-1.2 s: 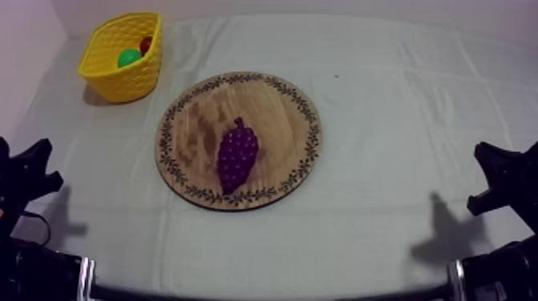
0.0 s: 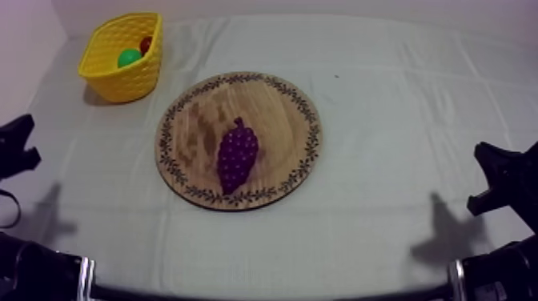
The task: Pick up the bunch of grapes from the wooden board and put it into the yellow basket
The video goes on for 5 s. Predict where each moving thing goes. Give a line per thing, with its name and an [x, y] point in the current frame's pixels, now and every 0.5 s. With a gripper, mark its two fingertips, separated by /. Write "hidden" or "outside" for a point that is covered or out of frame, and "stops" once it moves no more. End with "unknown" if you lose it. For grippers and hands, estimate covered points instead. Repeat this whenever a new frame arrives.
purple grape bunch: [238, 156] [238, 156] [238, 156] [238, 156] [238, 156] [238, 156] [238, 156] [237, 156] [215, 153] [151, 97] [93, 33]
robot's left gripper: [32, 121]/[32, 121] [24, 40]/[24, 40] outside [139, 22]/[179, 27] [150, 85]/[217, 95] [183, 125]/[245, 136] [206, 140]/[263, 151] [220, 144]/[261, 154] [210, 136]/[246, 148] [138, 109]/[174, 120] [88, 20]/[122, 21]

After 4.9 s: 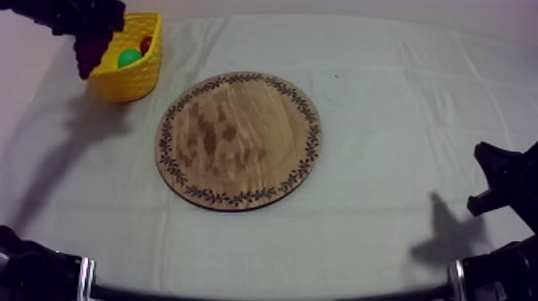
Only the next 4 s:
purple grape bunch: [92, 41] [96, 3] [120, 36] [123, 48] [126, 60] [128, 67] stops
robot's left gripper: [92, 31]/[127, 34] outside [117, 29]/[146, 27] [116, 28]/[146, 25] [96, 15]/[134, 7] outside [18, 31]/[20, 31] [28, 105]/[28, 105] [46, 141]/[46, 142]

